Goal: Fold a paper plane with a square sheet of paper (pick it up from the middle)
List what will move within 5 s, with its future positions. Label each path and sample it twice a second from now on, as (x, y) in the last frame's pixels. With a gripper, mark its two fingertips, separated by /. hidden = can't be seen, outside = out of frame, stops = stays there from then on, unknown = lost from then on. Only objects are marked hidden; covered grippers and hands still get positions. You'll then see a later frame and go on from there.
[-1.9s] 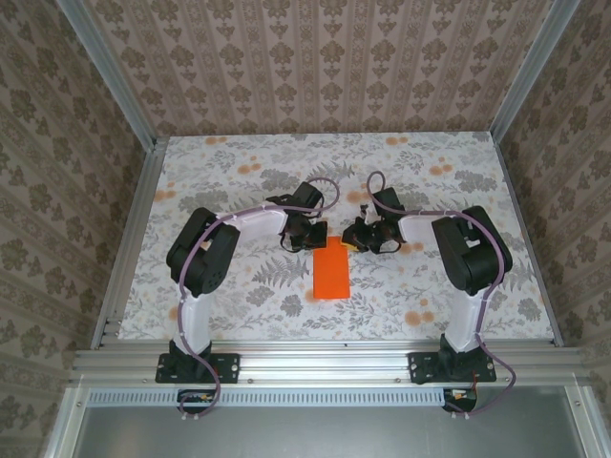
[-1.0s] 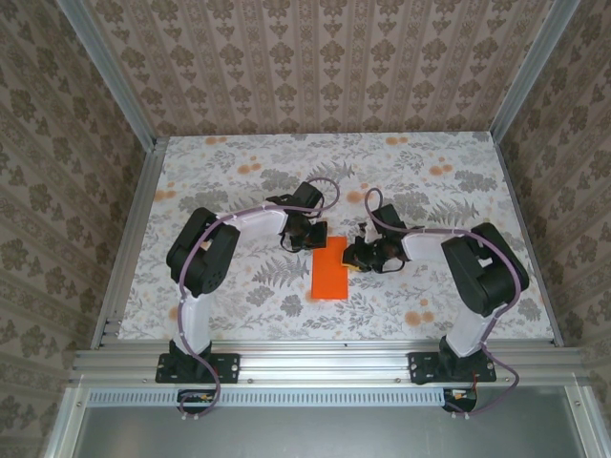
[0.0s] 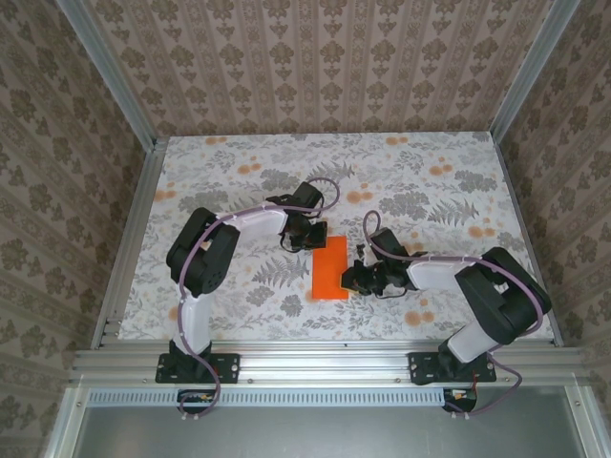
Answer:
robot's left gripper: (320, 246)/(321, 246) (320, 246)/(321, 246) (320, 247)/(321, 247) (316, 241)/(324, 240) (295, 271)/(310, 268) (299, 274)/(312, 270) (301, 272)/(314, 267) (303, 274)/(315, 270) (306, 278)/(318, 275) (311, 282)/(320, 279) (310, 288)/(319, 285)
robot's right gripper: (340, 286)/(343, 287) (339, 291)/(342, 292) (342, 297)/(345, 298) (343, 290)/(350, 293) (345, 279)/(354, 281) (335, 276)/(344, 278) stops

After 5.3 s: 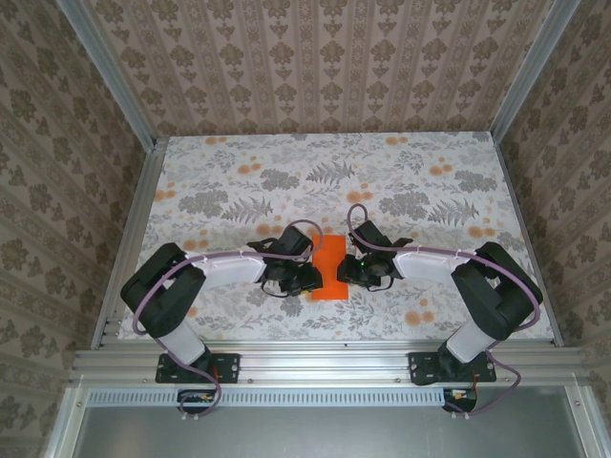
robot's left gripper: (311, 289)/(319, 287) (313, 289)/(320, 287) (317, 285)/(323, 283) (319, 274)/(325, 272) (319, 267)/(322, 266) (322, 265)/(322, 265) (323, 262)/(323, 262) (323, 263)/(323, 263) (315, 263)/(323, 260) (275, 254)/(290, 245) (283, 265)/(290, 263)
robot's right gripper: (340, 279)/(348, 281) (340, 278)/(348, 281) (339, 278)/(348, 281) (339, 278)/(348, 281) (338, 278)/(348, 280) (342, 274)/(354, 274) (316, 299)/(329, 285) (319, 293)/(327, 285) (324, 287)/(324, 287) (311, 283)/(311, 283) (311, 283)/(311, 283)

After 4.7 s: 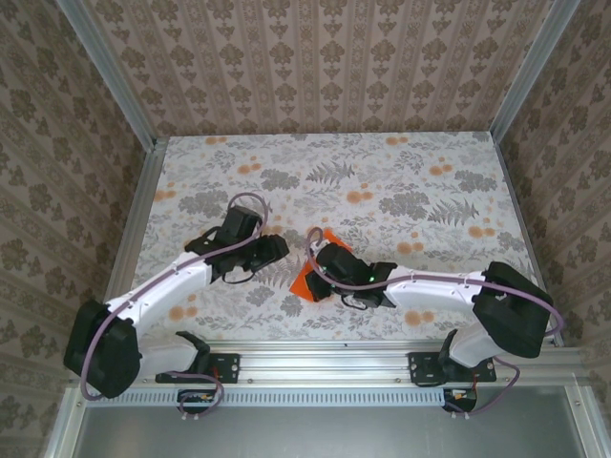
robot's left gripper: (271, 257)/(285, 250) (289, 272)/(292, 271) (299, 283)/(300, 283) (304, 285)/(304, 285) stops
robot's right gripper: (308, 279)/(308, 279) (313, 283)/(313, 283) (316, 284)/(316, 284) (318, 283)/(318, 283) (326, 282)/(327, 282) (324, 277)/(326, 276) (328, 278)/(329, 278) stops

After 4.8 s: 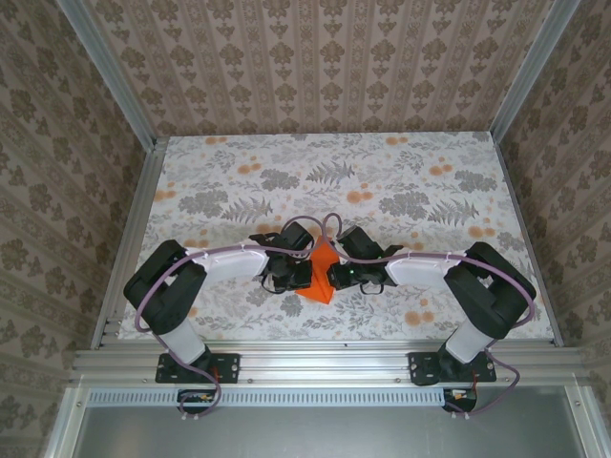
robot's left gripper: (304, 286)/(305, 286) (304, 286)/(305, 286) (304, 286)/(305, 286) (304, 285)/(305, 285) (306, 279)/(310, 278) (317, 259)/(320, 258) (318, 264)/(320, 263) (317, 269)/(319, 268) stops
robot's right gripper: (330, 278)/(332, 278) (330, 278)/(332, 277) (330, 278)/(332, 277) (330, 278)/(333, 277) (331, 278)/(333, 278) (331, 278)/(333, 278) (331, 278)/(333, 278) (331, 278)/(333, 278) (328, 278)/(333, 277) (329, 274)/(333, 273) (318, 285)/(321, 285)

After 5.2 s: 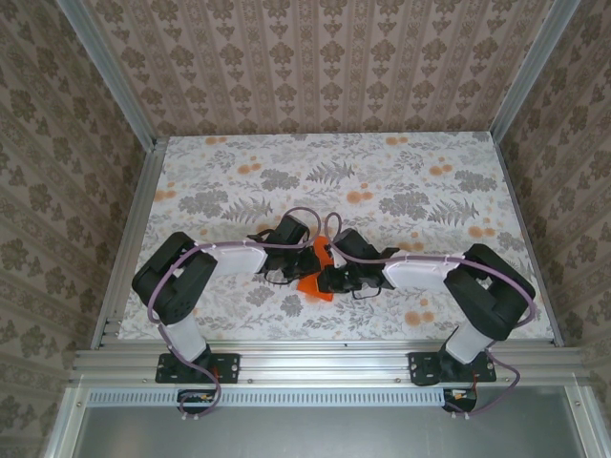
robot's right gripper: (318, 287)/(321, 287) (319, 292)/(323, 292) (323, 297)/(327, 298) (325, 298)/(328, 298) (326, 302)/(329, 302) (319, 291)/(321, 291) stops

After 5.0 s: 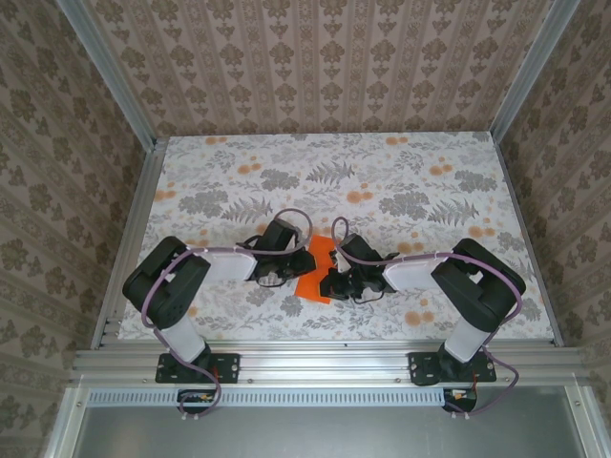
robot's left gripper: (309, 267)/(313, 266) (296, 257)/(300, 255) (310, 257)/(312, 256) (314, 271)/(316, 270) (314, 271)/(316, 270) (314, 270)/(316, 270) (316, 270)/(318, 269) (312, 270)/(314, 270) stops
robot's right gripper: (320, 295)/(321, 295) (320, 295)/(321, 295) (320, 295)/(321, 295) (320, 294)/(321, 295) (315, 284)/(316, 285) (317, 289)/(318, 289) (319, 289)/(321, 290) (328, 298)/(330, 298) (333, 303)/(336, 304) (327, 283)/(329, 284) (330, 294)/(333, 295)

